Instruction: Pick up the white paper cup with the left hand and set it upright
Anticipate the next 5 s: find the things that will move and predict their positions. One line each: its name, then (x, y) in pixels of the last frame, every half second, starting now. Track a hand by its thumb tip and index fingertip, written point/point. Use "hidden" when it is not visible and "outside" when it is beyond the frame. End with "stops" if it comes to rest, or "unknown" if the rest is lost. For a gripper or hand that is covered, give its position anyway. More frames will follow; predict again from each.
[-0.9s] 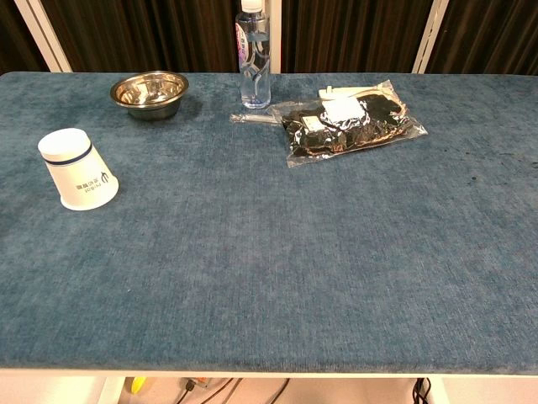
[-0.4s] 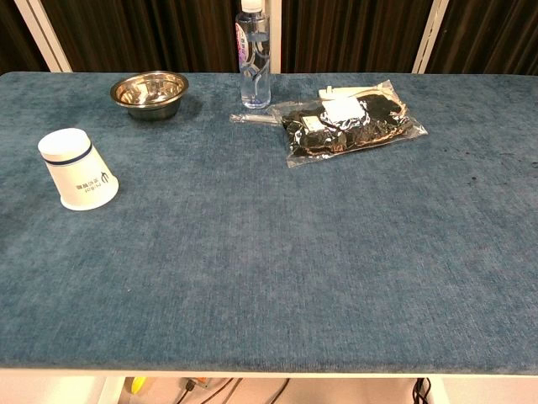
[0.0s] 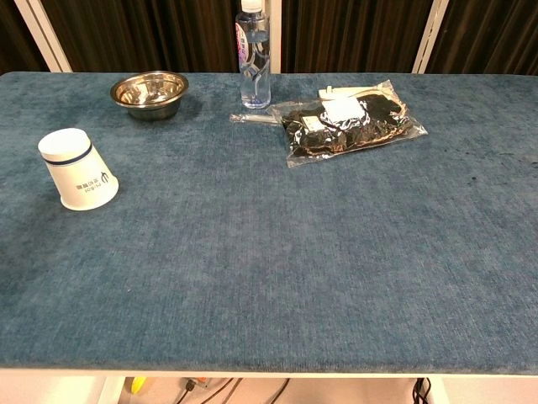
white paper cup: (79, 170) (79, 170) (79, 170) (80, 168) (86, 145) (54, 128) (55, 152) (58, 158) (58, 158) (58, 158) (63, 152)
five-fingered robot hand: outside (47, 190)/(128, 107) (53, 191)/(121, 132) (61, 185)/(104, 149) (81, 168)/(102, 127) (60, 149)/(59, 108) (58, 175)/(62, 129) (64, 192)/(82, 122) (82, 193)/(113, 117) (80, 185)/(104, 131) (75, 175)/(91, 130)

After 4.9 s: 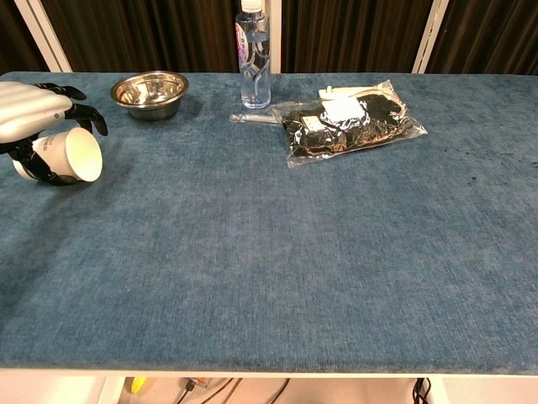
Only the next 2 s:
white paper cup: (60, 156) (74, 138) (66, 130) (43, 137) (45, 142)
five-fingered robot hand: (72, 181)/(91, 135) (88, 151)/(94, 110) (79, 131)/(74, 97) (51, 135)/(42, 101) (51, 144)/(44, 106)

